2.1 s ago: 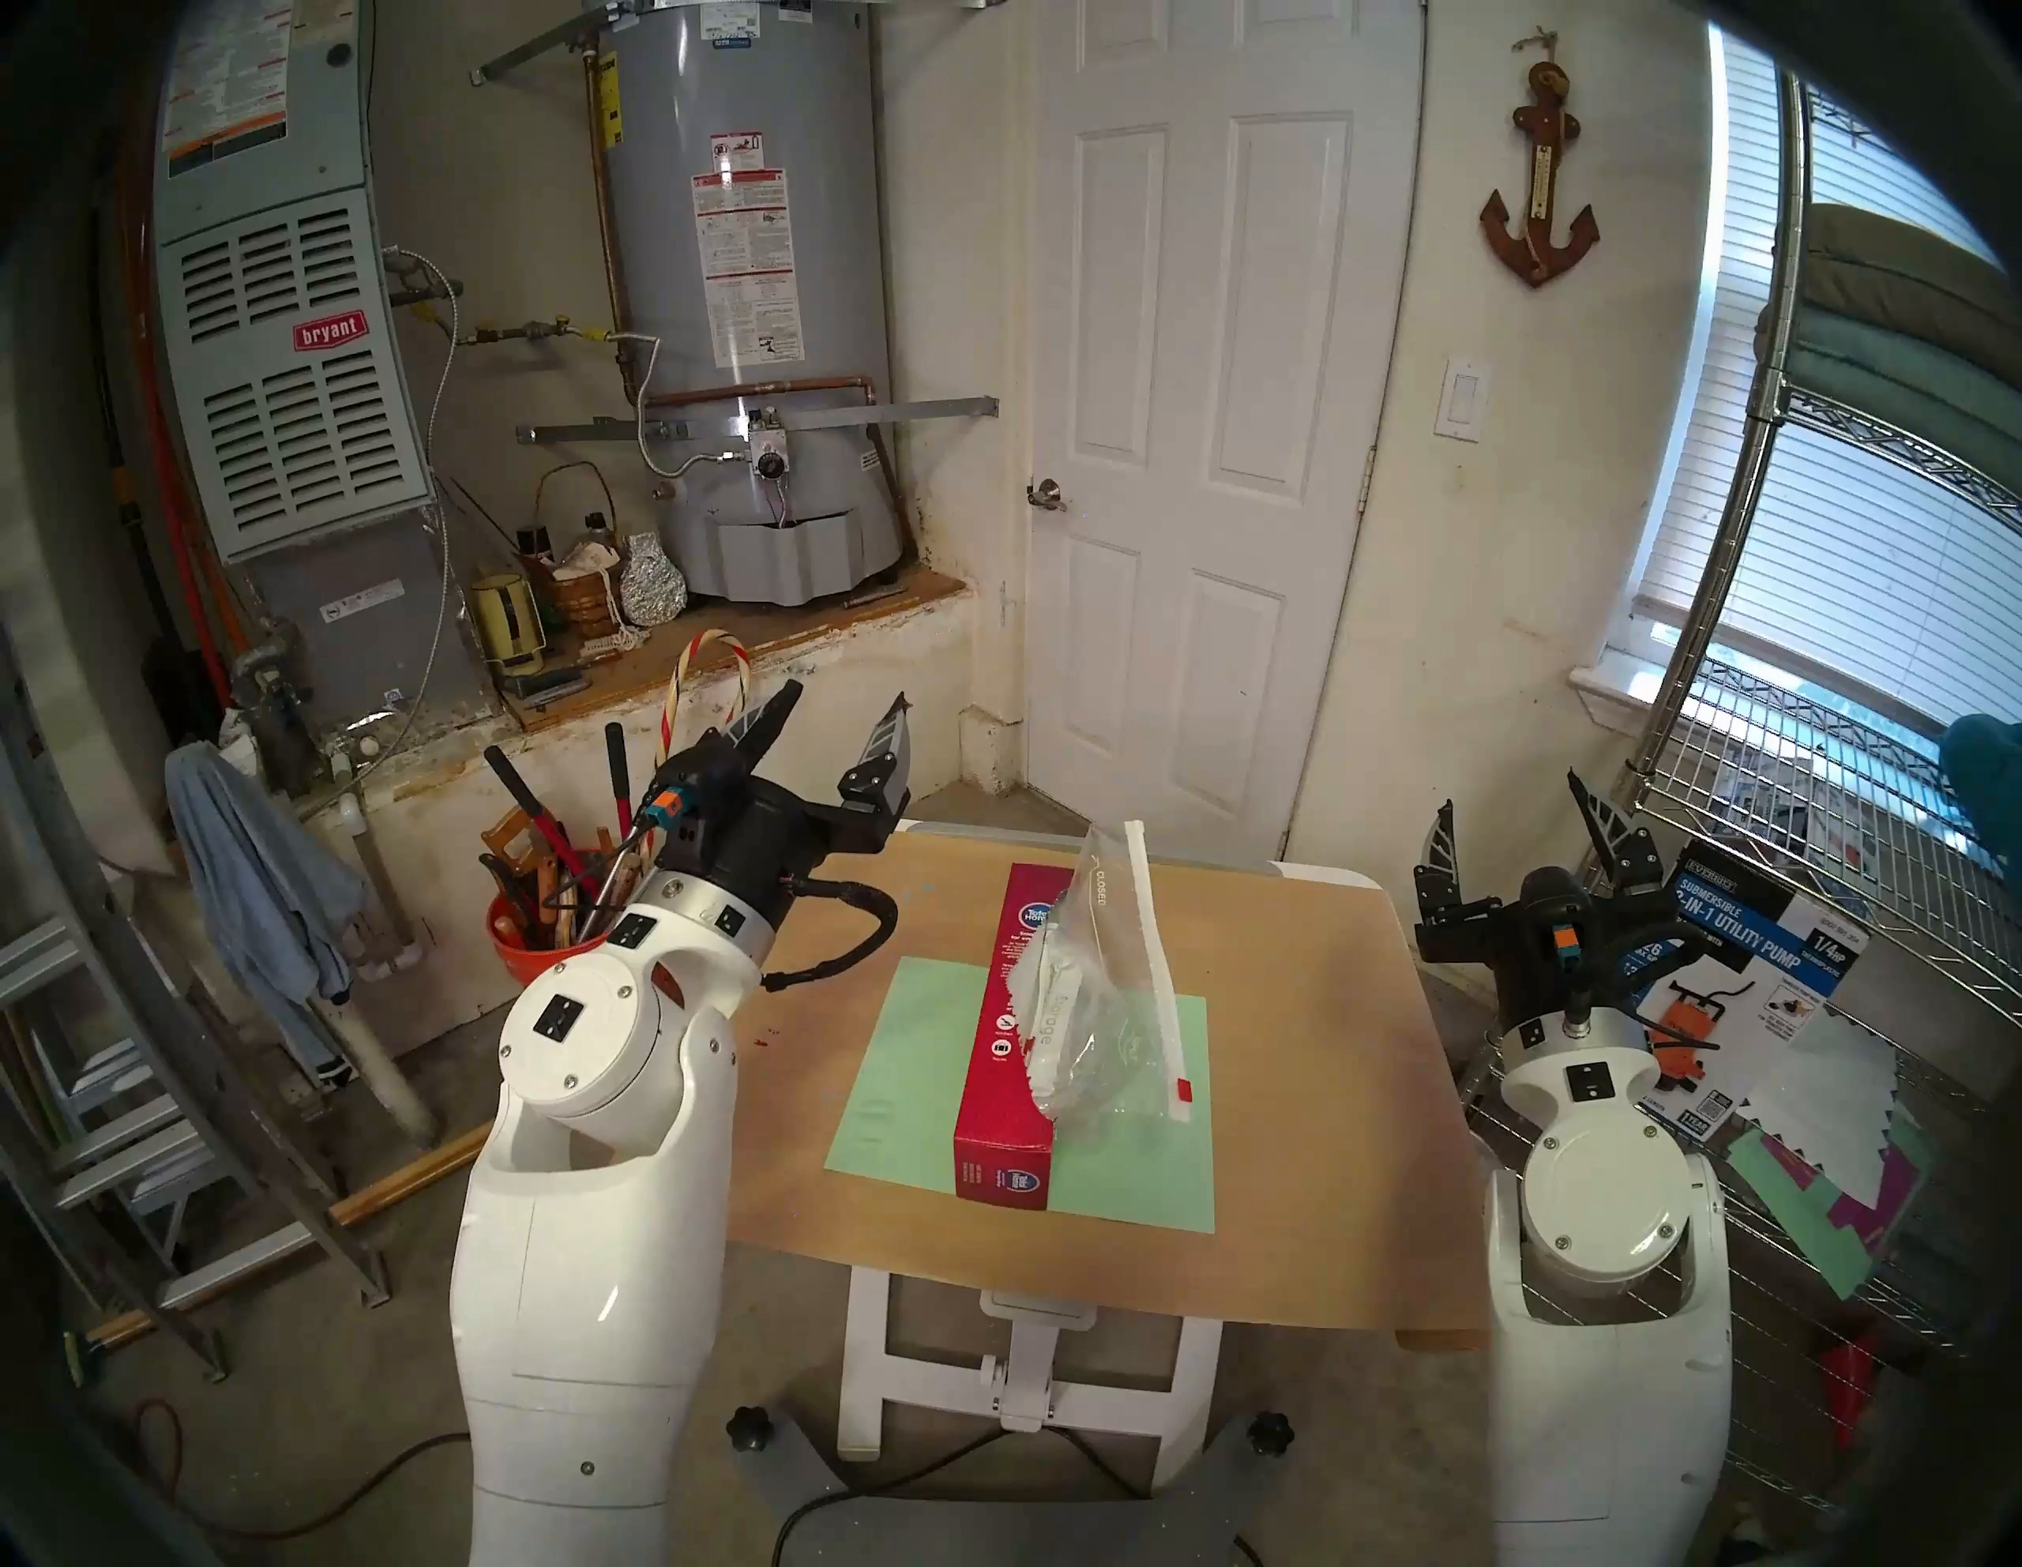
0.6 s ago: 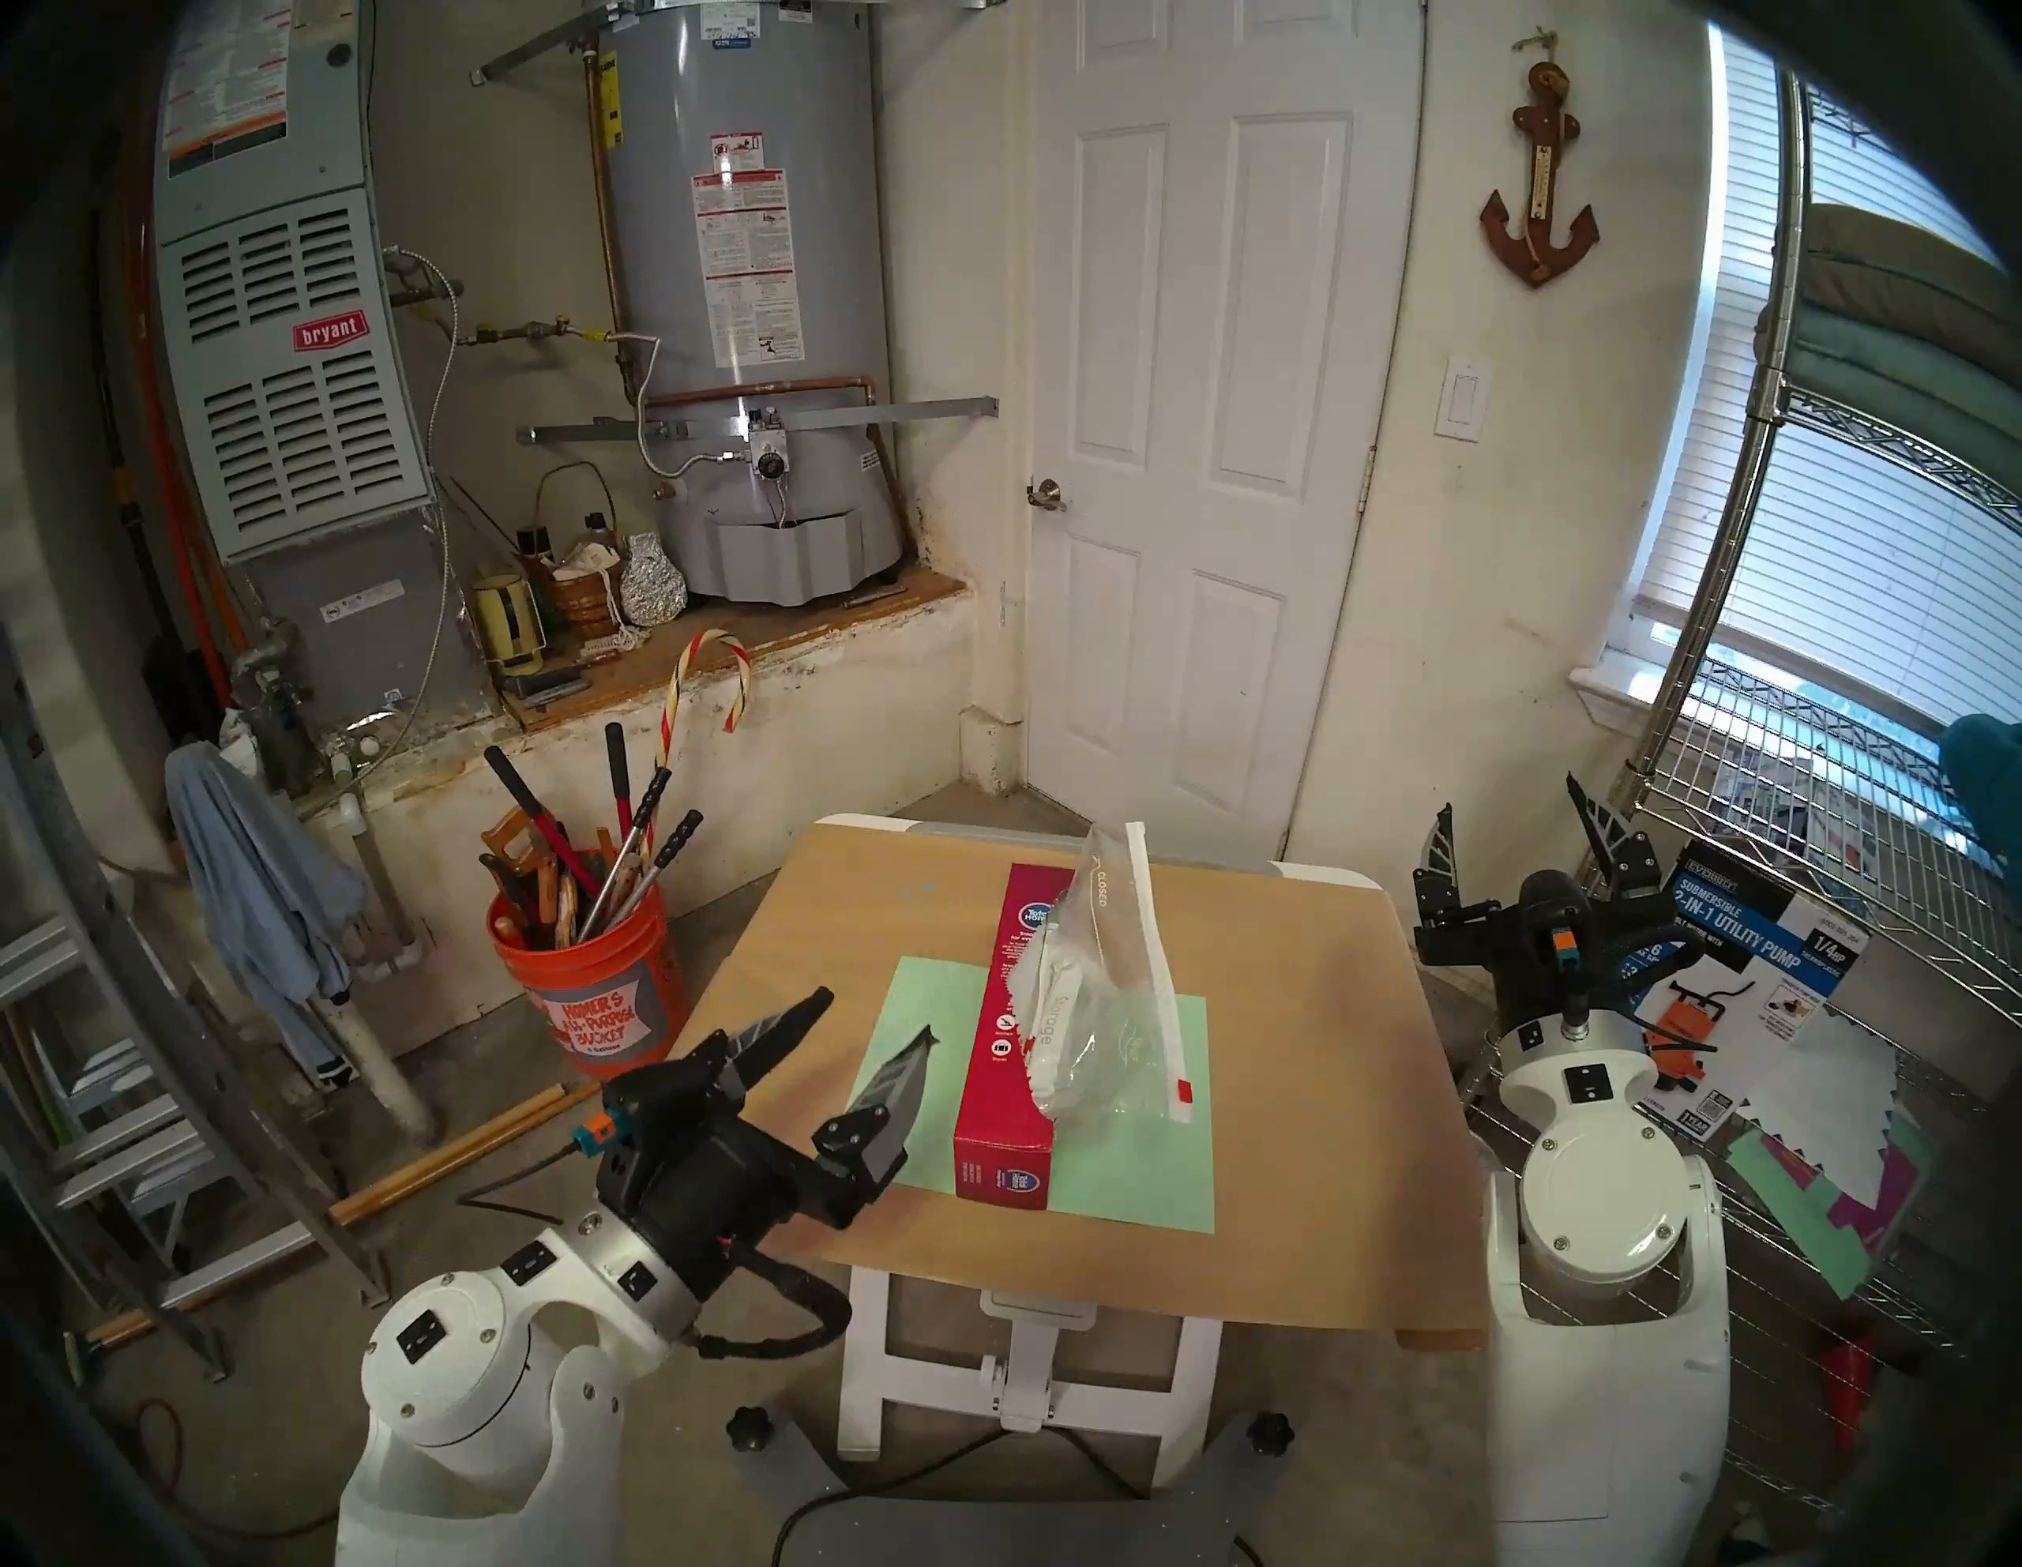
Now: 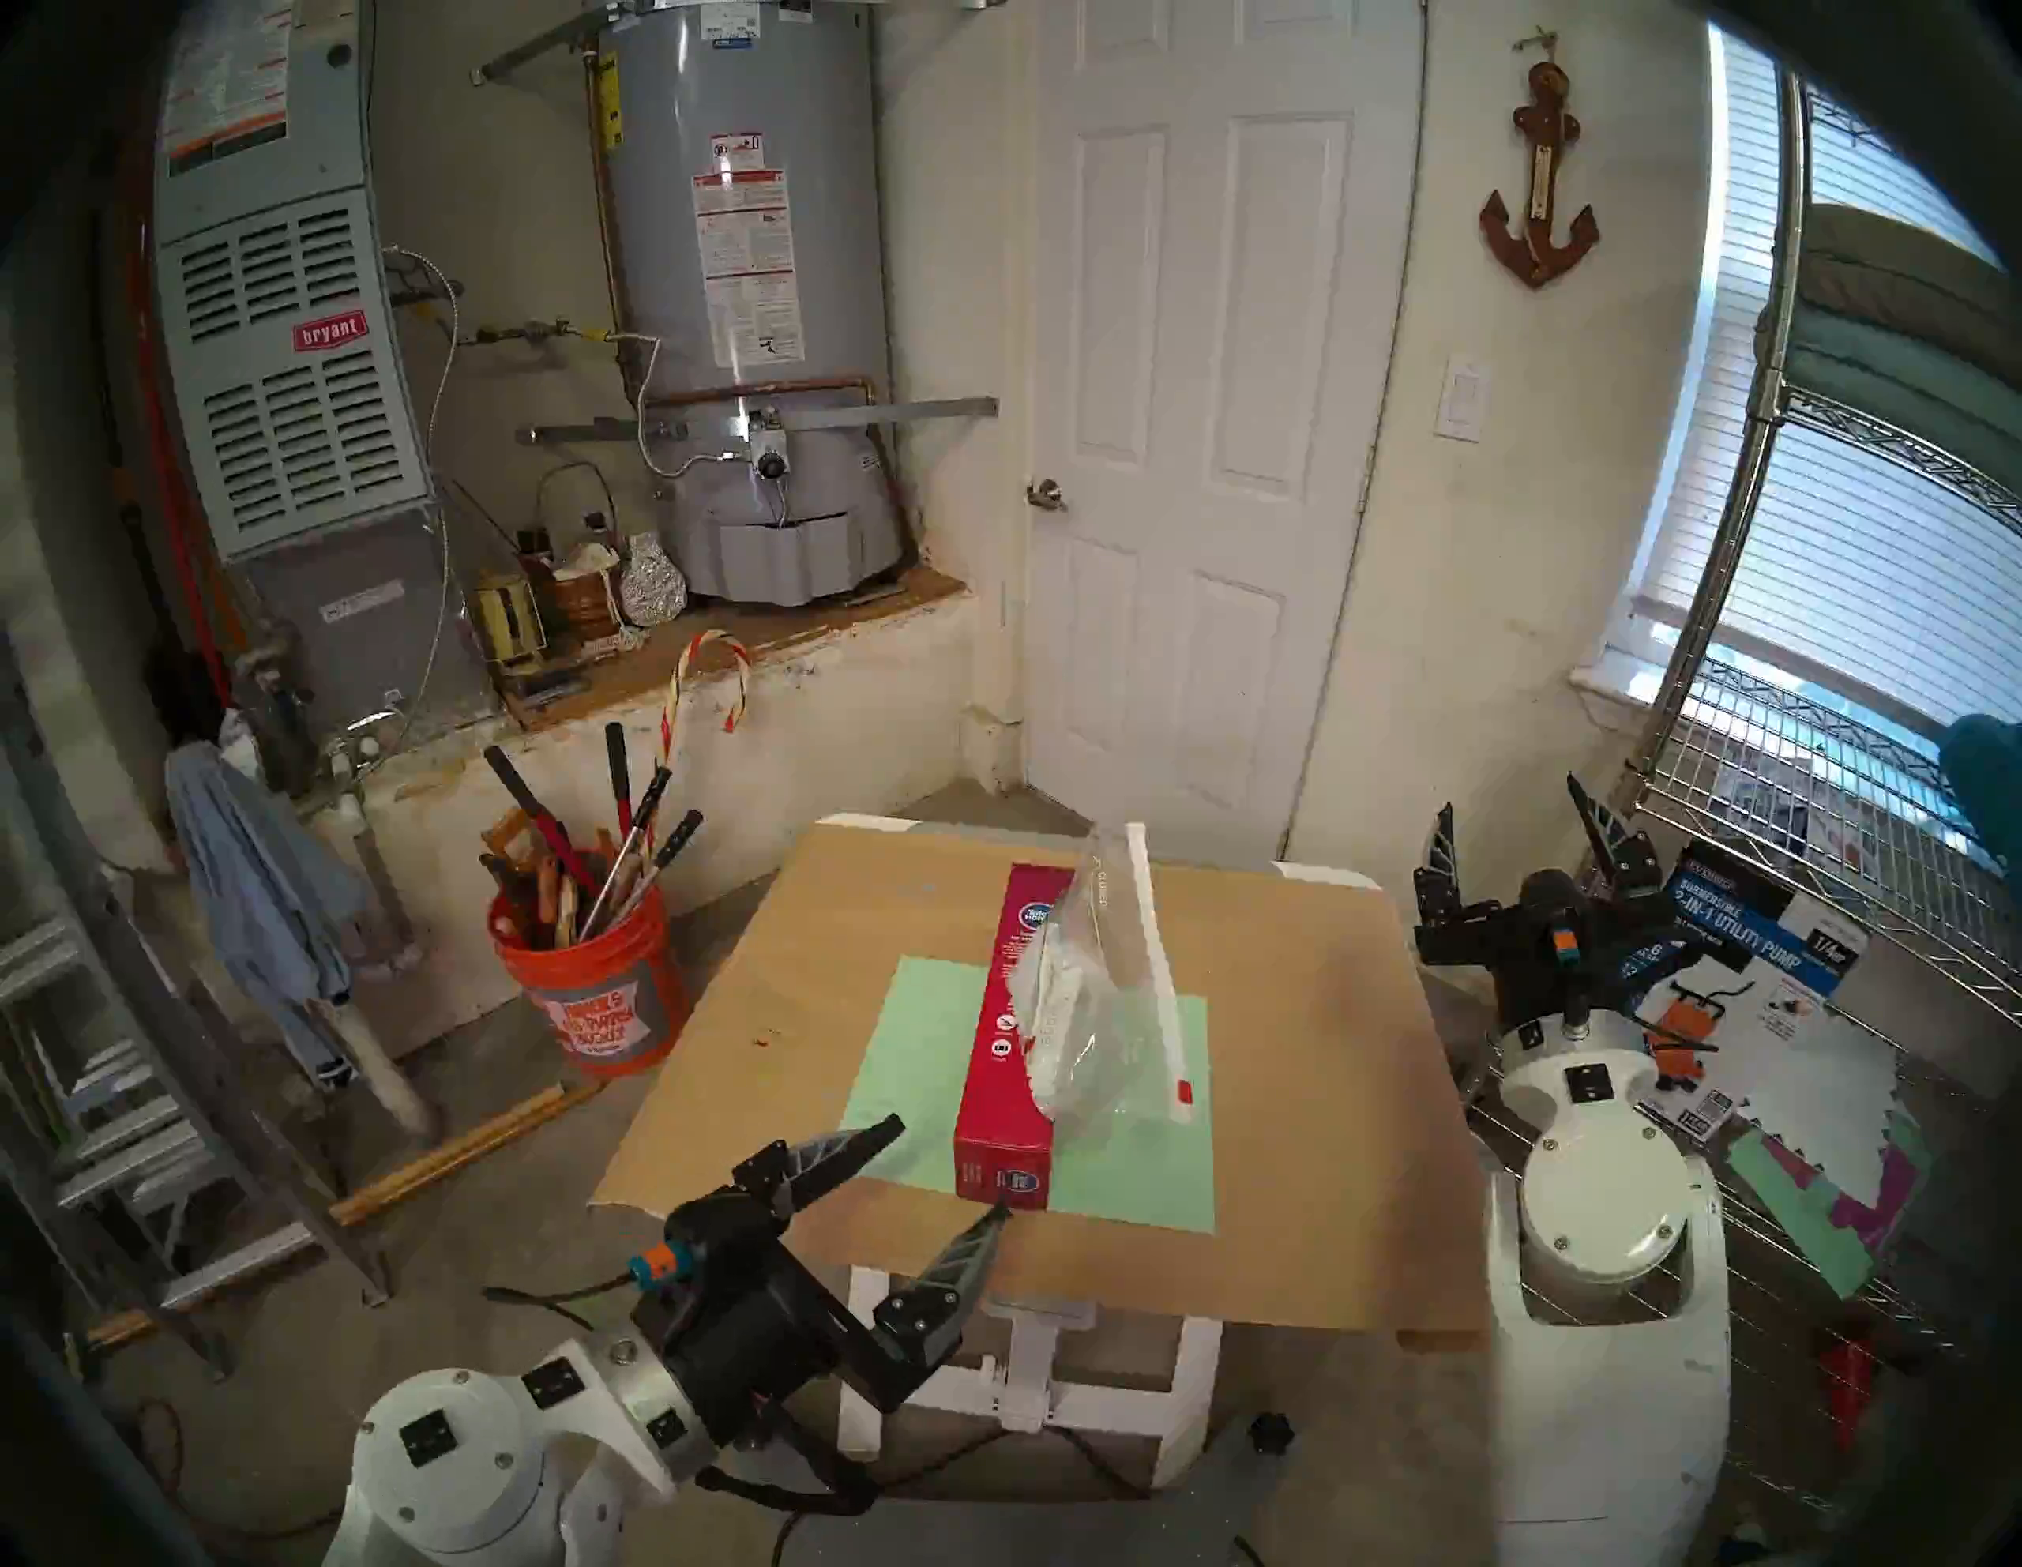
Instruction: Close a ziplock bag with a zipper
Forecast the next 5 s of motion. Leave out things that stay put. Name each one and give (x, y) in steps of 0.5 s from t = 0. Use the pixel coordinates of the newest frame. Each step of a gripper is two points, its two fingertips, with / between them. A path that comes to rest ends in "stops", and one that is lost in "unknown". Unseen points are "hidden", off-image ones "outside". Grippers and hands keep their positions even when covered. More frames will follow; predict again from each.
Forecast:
clear ziplock bag with red slider: (1106, 989) (1106, 989) (1110, 986) (1115, 972) (1108, 964) (1102, 959) (1040, 919) (924, 852) (857, 838) (885, 860) (945, 887)
red cardboard box: (1017, 1036) (1017, 1036) (1022, 1031) (1032, 1013) (1035, 993) (1038, 967) (970, 910) (864, 832) (813, 827) (857, 855) (924, 877)
robot's left gripper: (901, 1130)/(1000, 1203) (944, 1104)/(1042, 1165) (969, 1074)/(1061, 1128) (979, 1054)/(1069, 1104) (968, 1059)/(1057, 1106) (982, 1038)/(1038, 1068) (905, 973)/(951, 1000) (769, 887)/(809, 917) (706, 859)/(734, 888) (740, 884)/(751, 914) (799, 893)/(804, 925)

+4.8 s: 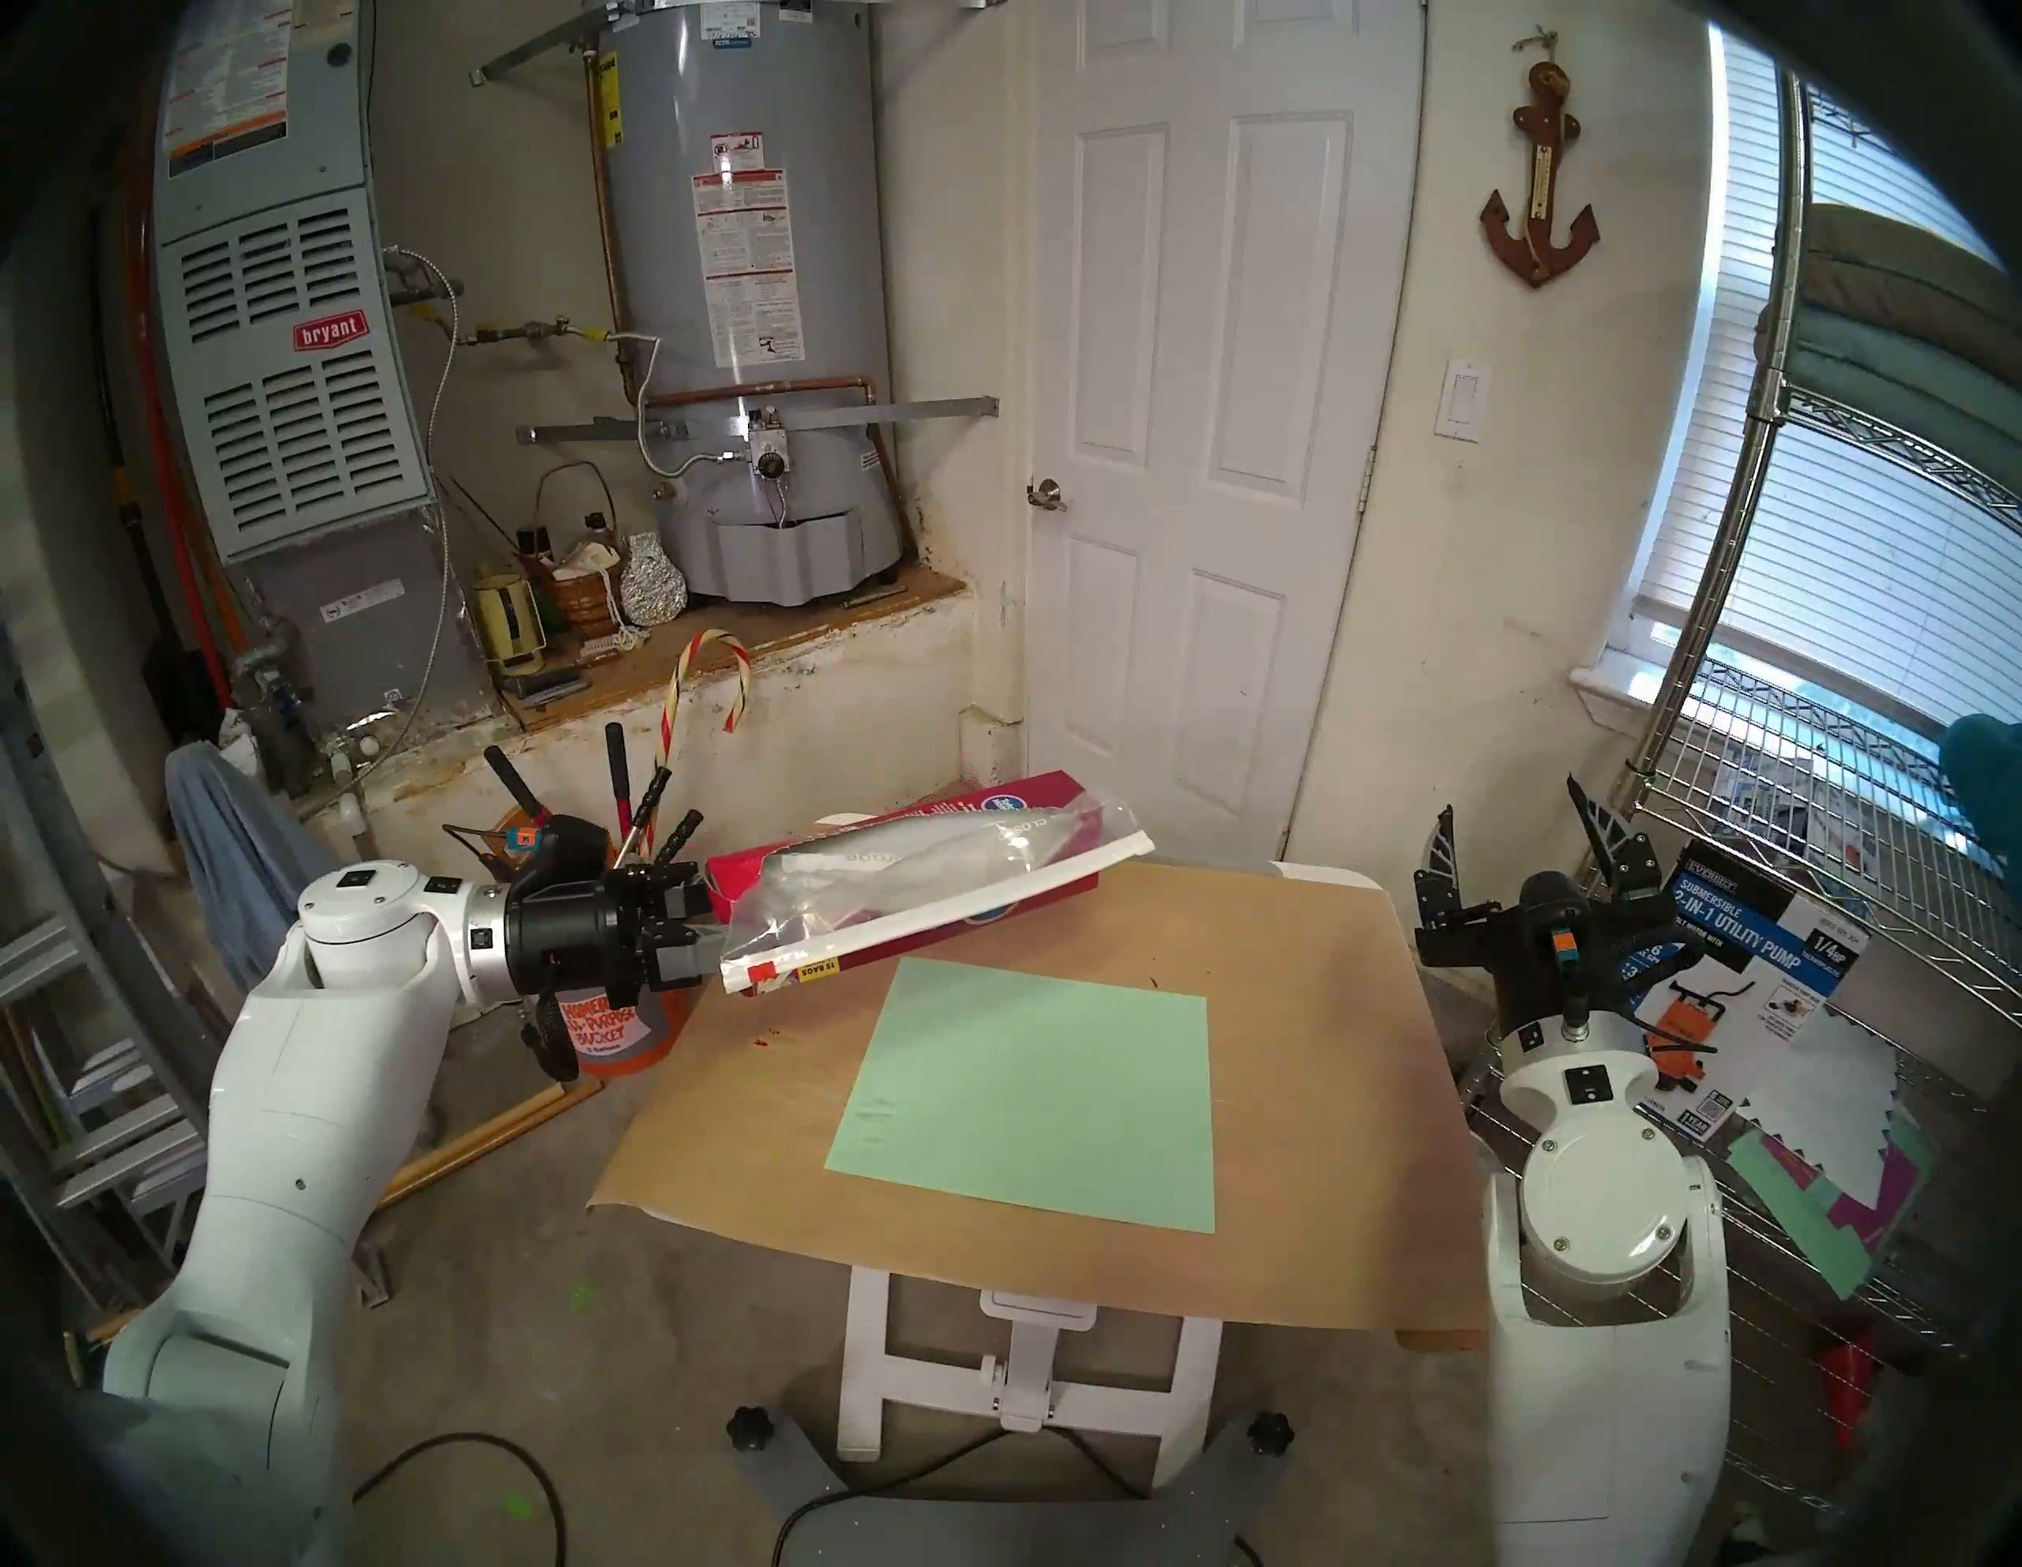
clear ziplock bag with red slider: (926, 881) (973, 894) (1021, 935) (1049, 1008) (1052, 1052) (1063, 1041) stops
red cardboard box: (907, 872) (951, 885) (998, 913) (1036, 983) (1049, 1017) (1062, 1006) stops
robot's left gripper: (781, 890)/(787, 922) (827, 897)/(831, 928) (878, 917)/(881, 950) (908, 960)/(906, 1001) (917, 992)/(910, 1036) (931, 985)/(924, 1028) (949, 975)/(942, 1018) (949, 979)/(939, 1029) (948, 948)/(932, 1024) (943, 939)/(927, 1029) (959, 985)/(937, 1089)

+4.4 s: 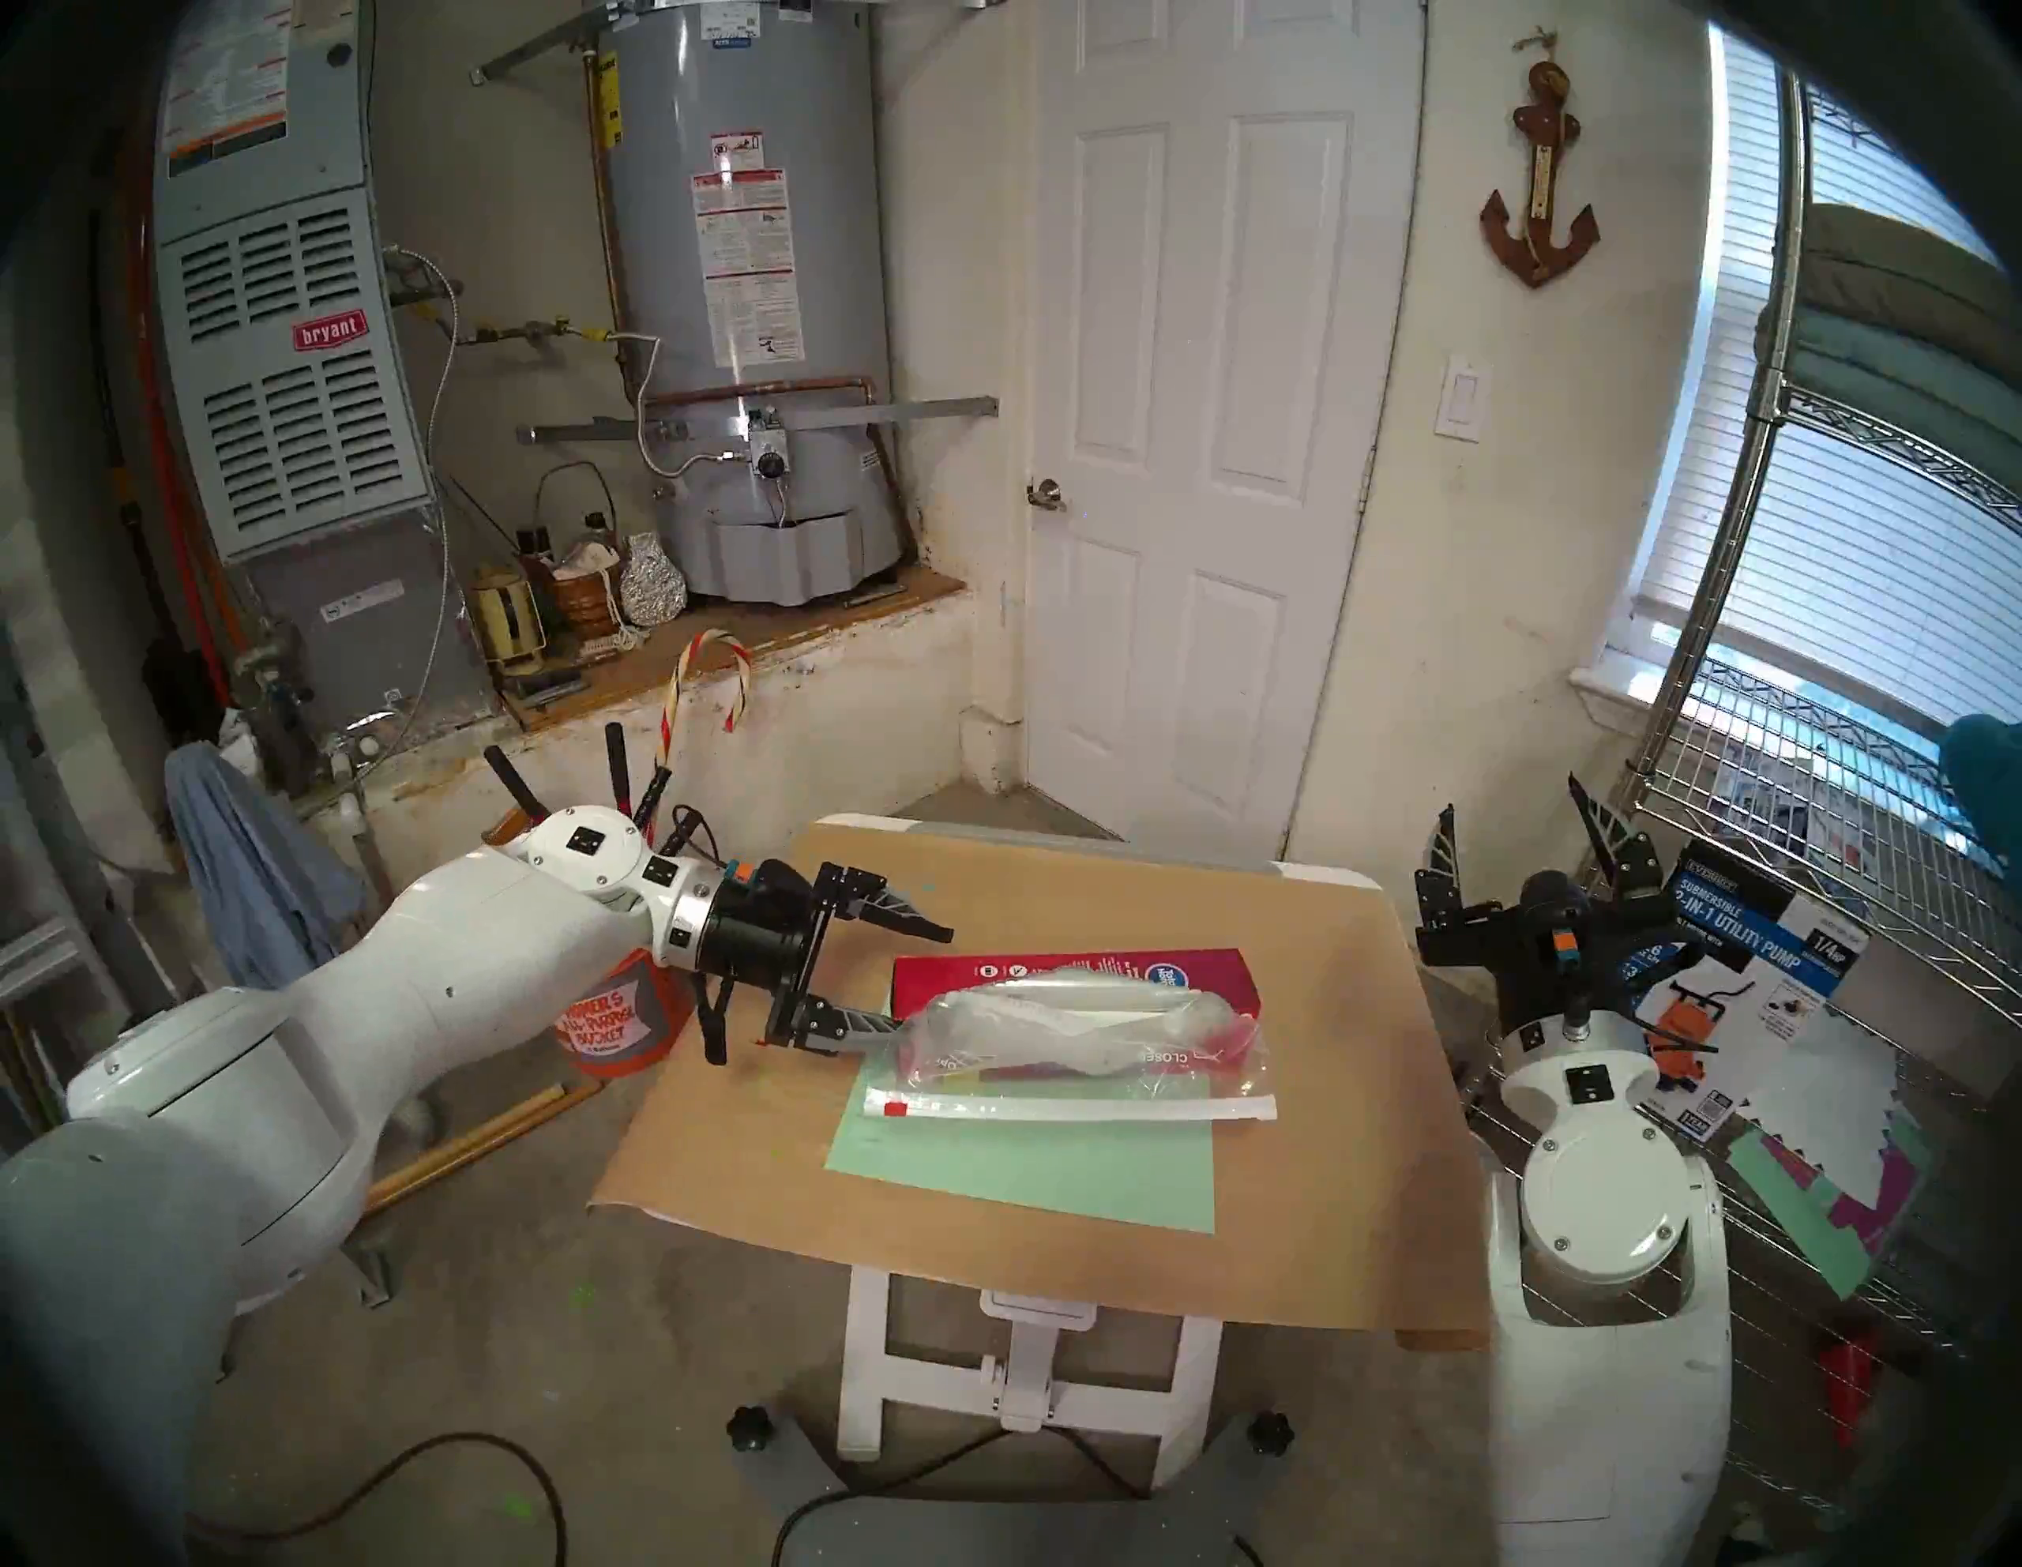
robot's left gripper: (942, 938)/(925, 1025) (958, 975)/(938, 1076) (946, 1035)/(912, 1142) (956, 1007)/(930, 1107) (957, 972)/(937, 1067) (967, 939)/(956, 1035) (963, 925)/(956, 1027) (943, 912)/(933, 1015) (950, 945)/(946, 979) (974, 970)/(973, 978) (973, 958)/(973, 962)

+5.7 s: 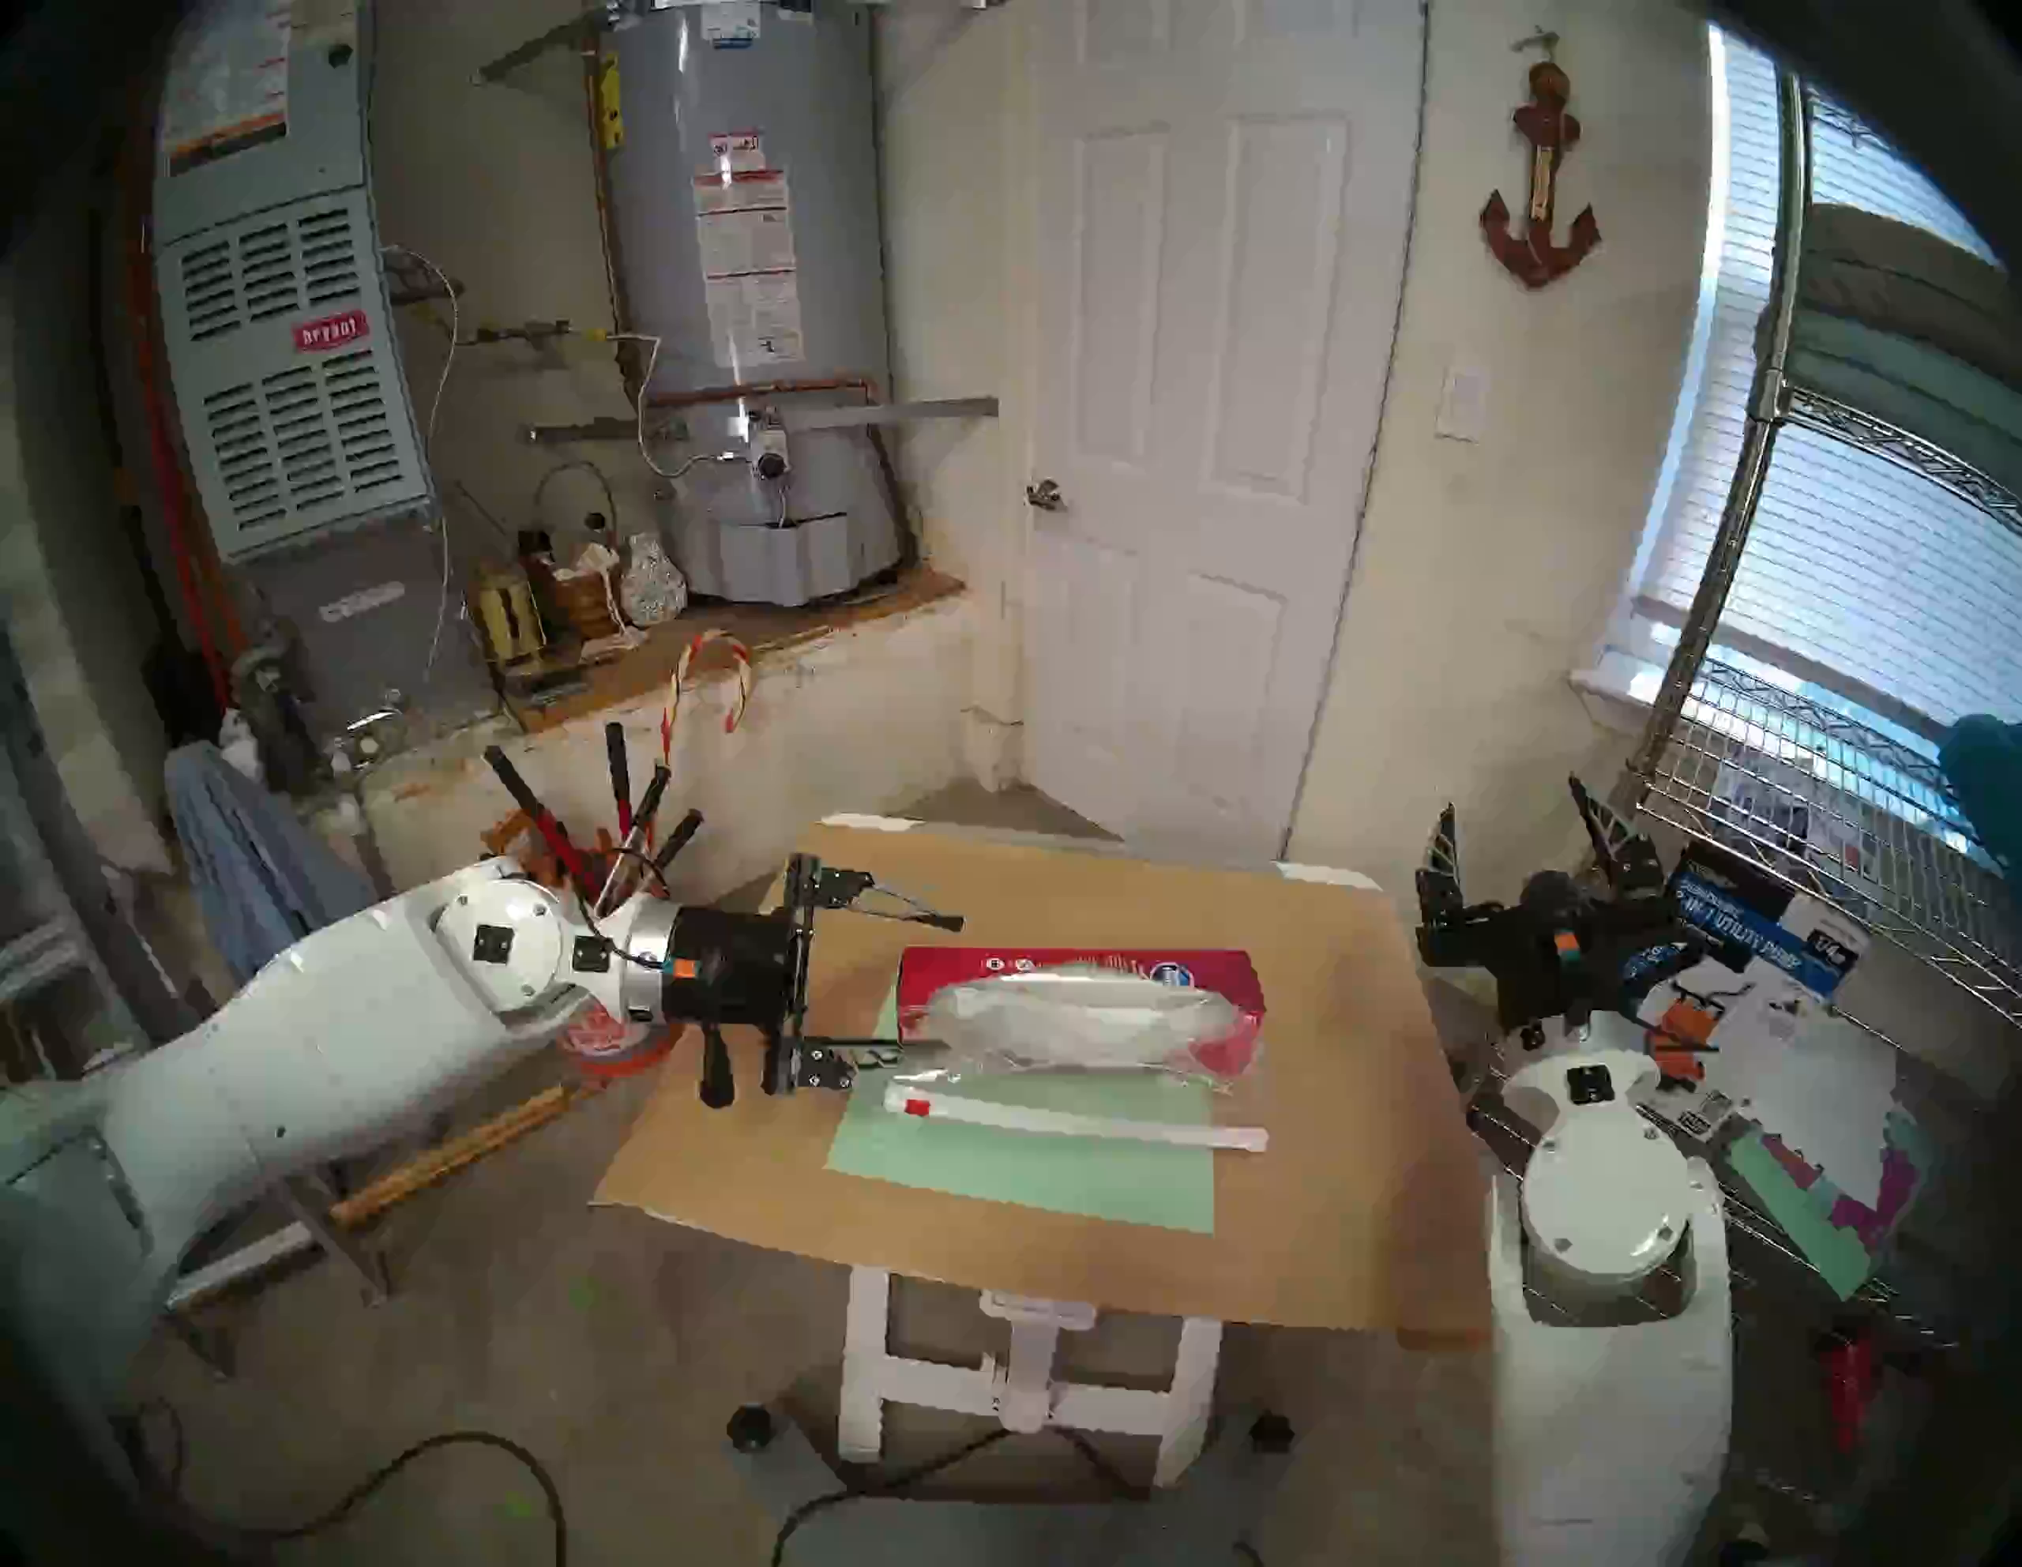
robot's left gripper: (952, 922)/(941, 1043) (950, 983)/(926, 1080) (946, 1006)/(914, 1104) (975, 1028)/(946, 1118) (964, 1049)/(937, 1141) (944, 1060)/(920, 1143) (945, 1056)/(928, 1128) (936, 1048)/(925, 1097) (920, 1034)/(912, 1077) stops

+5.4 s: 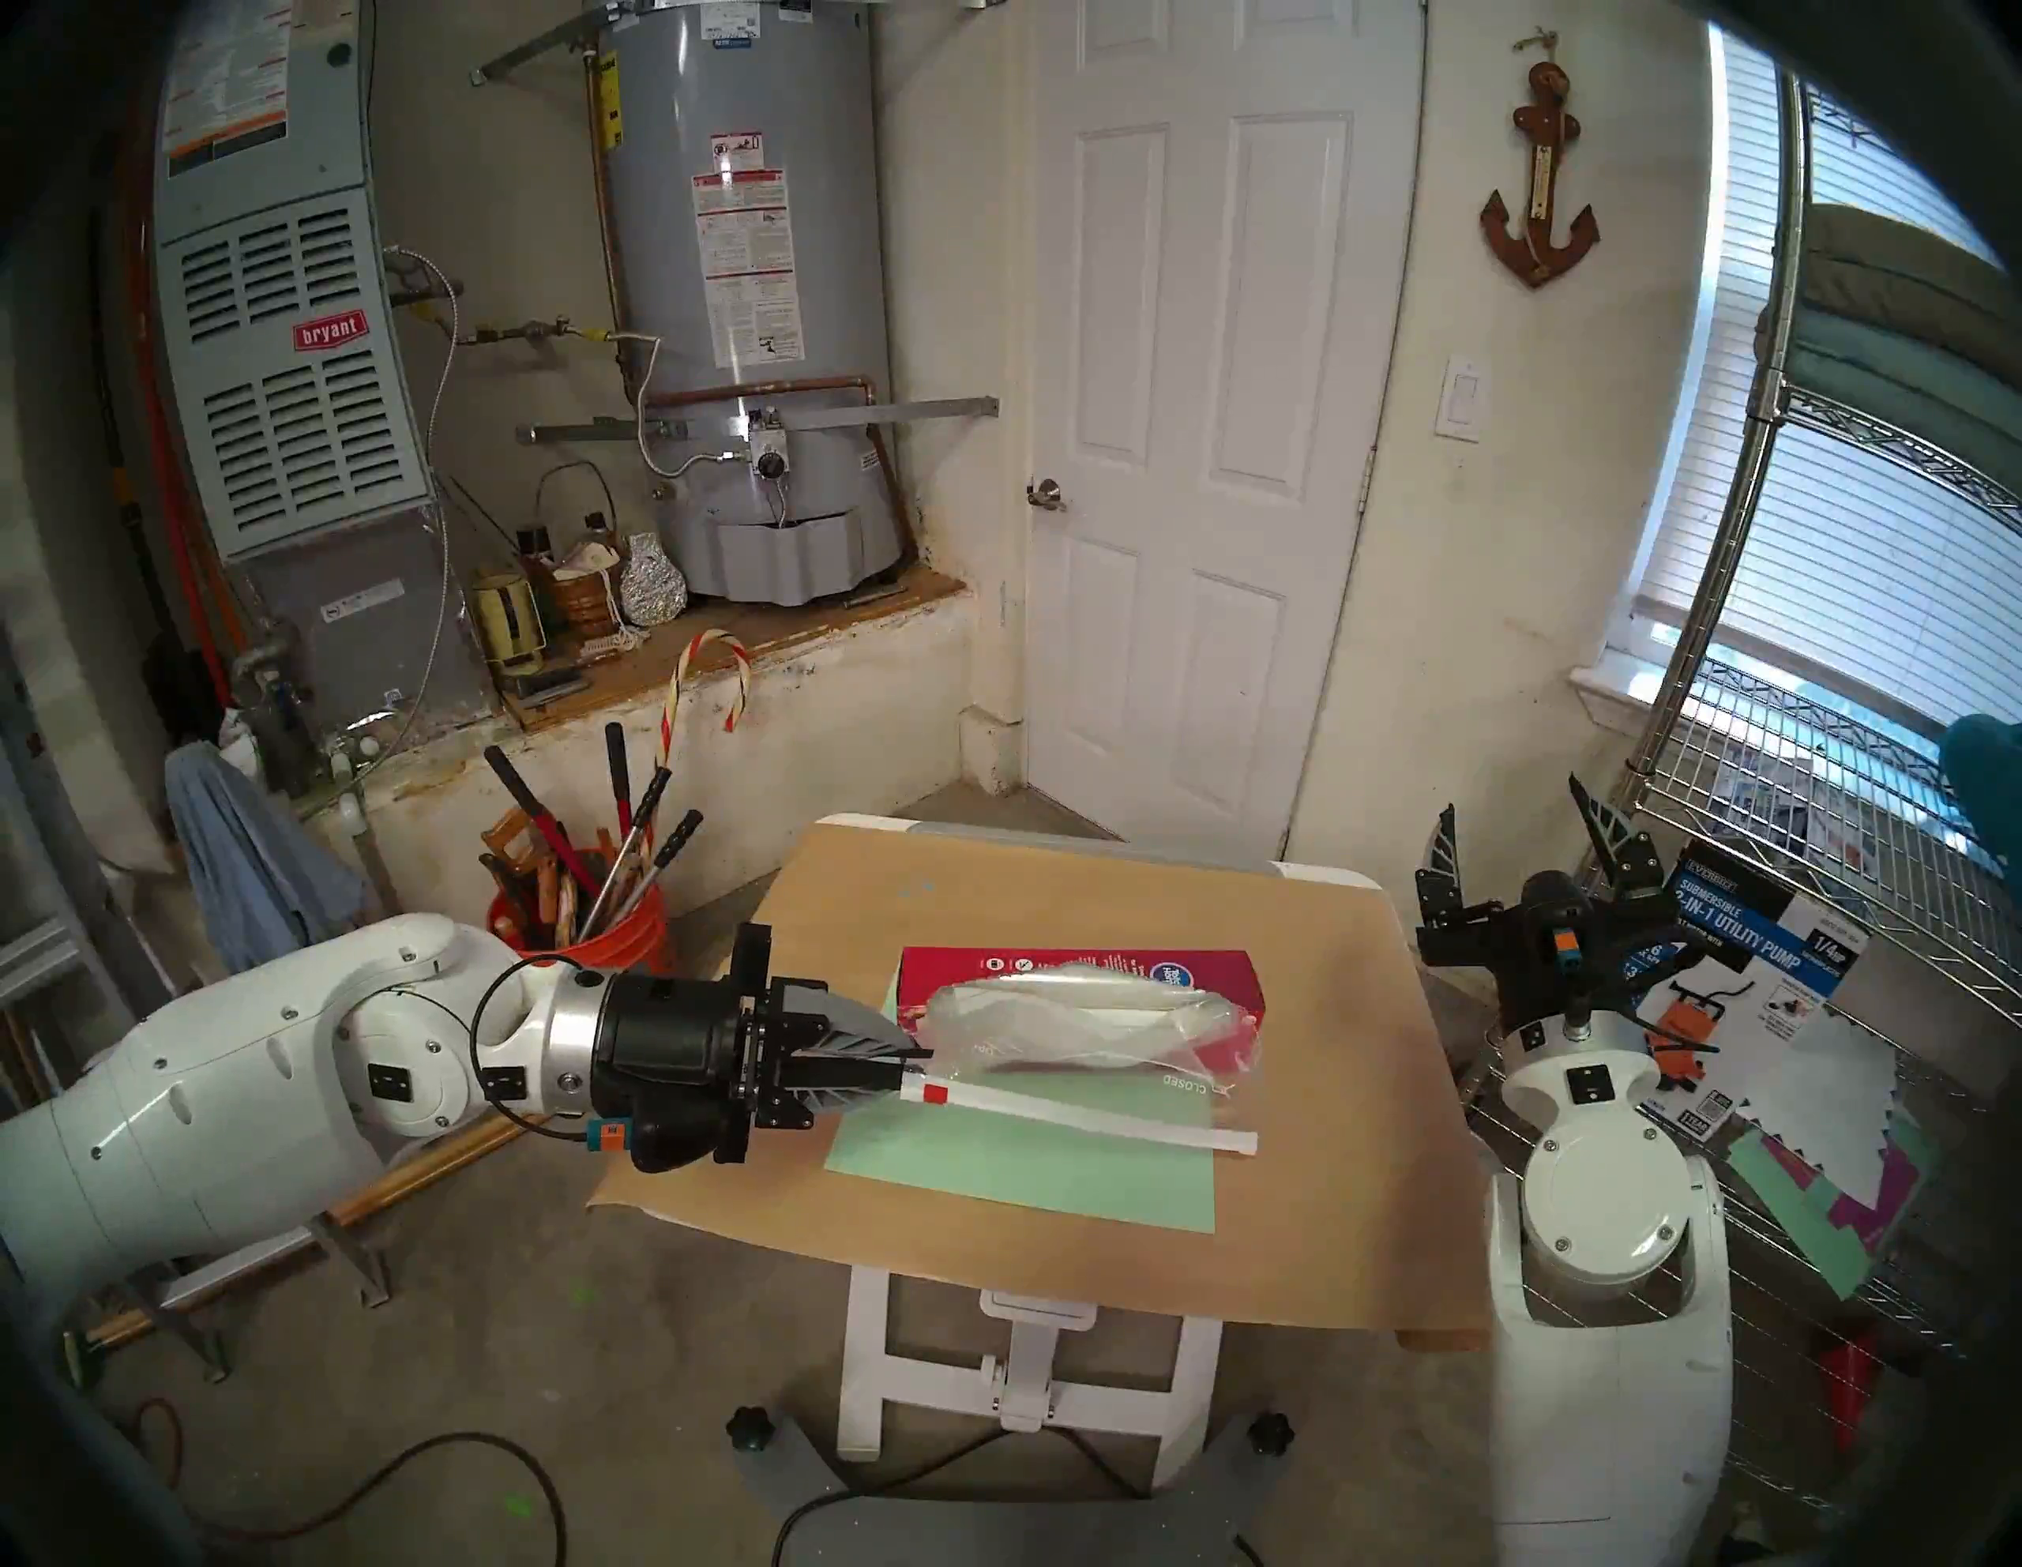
clear ziplock bag with red slider: (1081, 1055) (1083, 1051) (1091, 1043) (1099, 1036) (1099, 989) (1103, 983) (1095, 1010) (1087, 1037) (1079, 1057) stops
robot's left gripper: (923, 1040)/(915, 1078) (923, 1044)/(915, 1081) (930, 1049)/(929, 1058) (953, 971)/(953, 976) (927, 900)/(928, 904) (930, 880)/(931, 884) (948, 887)/(949, 890) stops
robot's right gripper: (1574, 787)/(1450, 809) (1574, 787)/(1450, 809) (1574, 787)/(1450, 809) (1573, 787)/(1450, 809) (1573, 787)/(1450, 809) (1563, 783)/(1439, 811) (1500, 736)/(1377, 799) (1299, 749)/(1201, 855) (1212, 783)/(1130, 898) (1118, 849)/(1044, 970) (1084, 869)/(1013, 988)

